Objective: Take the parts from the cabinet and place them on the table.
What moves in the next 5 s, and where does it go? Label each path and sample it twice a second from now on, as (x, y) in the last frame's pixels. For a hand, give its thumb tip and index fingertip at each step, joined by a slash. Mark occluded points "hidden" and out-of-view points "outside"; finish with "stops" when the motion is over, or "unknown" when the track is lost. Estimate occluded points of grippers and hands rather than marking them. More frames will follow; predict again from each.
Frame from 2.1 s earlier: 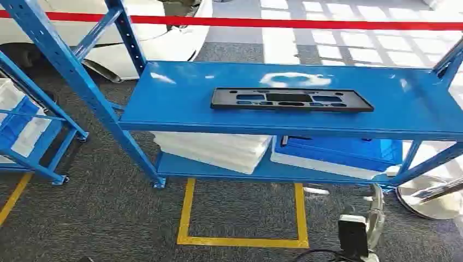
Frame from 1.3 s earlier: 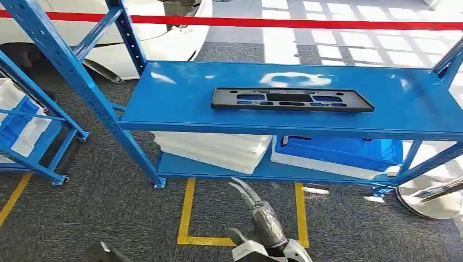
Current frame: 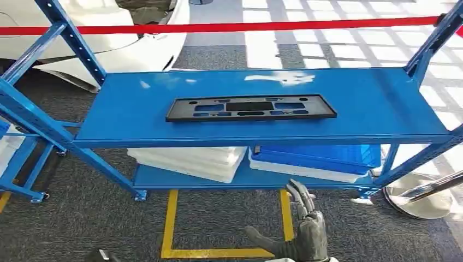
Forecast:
black license plate holder: (250, 108) (248, 126) (243, 136) stops
right robot hand: (245, 228)/(287, 185) (257, 227)/(295, 187) (264, 226)/(301, 187) (275, 226)/(309, 187) (312, 225)/(334, 187) (359, 216)/(367, 181) (365, 195)/(356, 163) (346, 182)/(321, 152) (329, 178)/(303, 149) (319, 175)/(292, 145) (305, 172)/(277, 141)

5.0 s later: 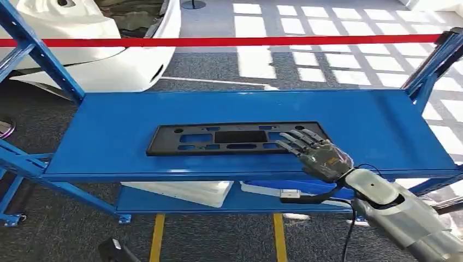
right robot hand: (304, 172)/(276, 141) (283, 175)/(258, 145) (286, 174)/(264, 142) (306, 173)/(289, 140) (324, 169)/(313, 136) (327, 168)/(315, 135) (321, 167)/(305, 133) (316, 166)/(300, 132) (319, 165)/(307, 132) (319, 162)/(309, 138) (318, 160)/(310, 145)

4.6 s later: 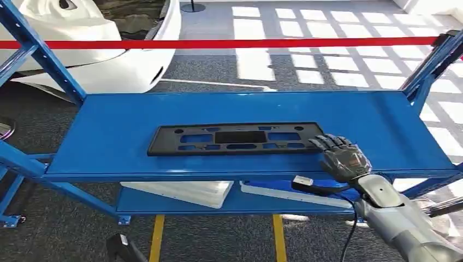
right robot hand: (319, 161)/(309, 140) (318, 159)/(310, 146) (316, 158)/(312, 153) (310, 155)/(307, 129) (303, 161)/(297, 125) (309, 168)/(300, 130) (306, 162)/(294, 127) (301, 161)/(289, 126) (301, 161)/(288, 127) (304, 161)/(290, 129) (306, 159)/(289, 128)

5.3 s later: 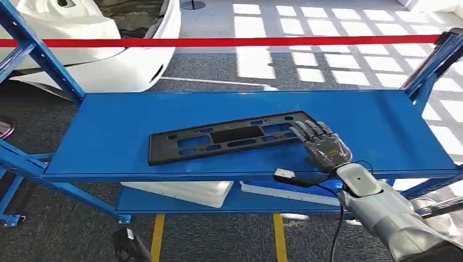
black license plate holder: (236, 137) (236, 137) (236, 137) (236, 137) (236, 137) (235, 138) (228, 141) (221, 145) (226, 154) (233, 157) (227, 159)
right robot hand: (306, 159)/(289, 128) (301, 153)/(283, 127) (298, 148)/(281, 128) (300, 145)/(291, 135) (301, 143)/(295, 128) (288, 142)/(291, 105) (287, 136)/(290, 99) (286, 129)/(288, 93) (290, 133)/(283, 100) (289, 135)/(280, 102) (284, 143)/(269, 111)

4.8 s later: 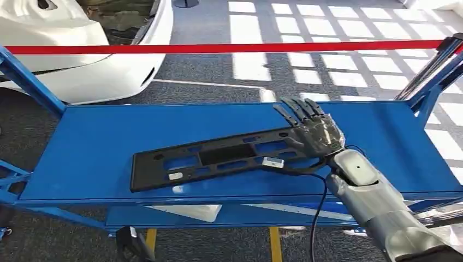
right robot hand: (285, 139)/(273, 106) (282, 150)/(264, 118) (278, 161)/(254, 131) (278, 163)/(254, 133) (269, 158)/(247, 129) (252, 164)/(229, 134) (252, 178)/(224, 148) (259, 184)/(231, 154) (265, 191)/(236, 160) (279, 190)/(255, 159) (280, 183)/(257, 152)

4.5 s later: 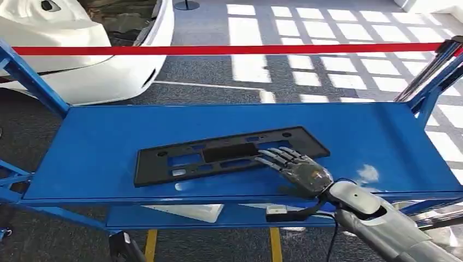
black license plate holder: (229, 156) (229, 156) (229, 156) (229, 156) (229, 156) (229, 156) (229, 156) (230, 154) (229, 142) (222, 127) (206, 131)
right robot hand: (279, 190)/(255, 159) (280, 183)/(257, 152) (281, 176)/(259, 145) (281, 169)/(260, 138) (279, 167)/(261, 137) (282, 165)/(266, 135) (288, 163)/(273, 135) (293, 158)/(283, 143) (293, 151)/(284, 140) (291, 143)/(281, 131) (286, 155)/(276, 141)

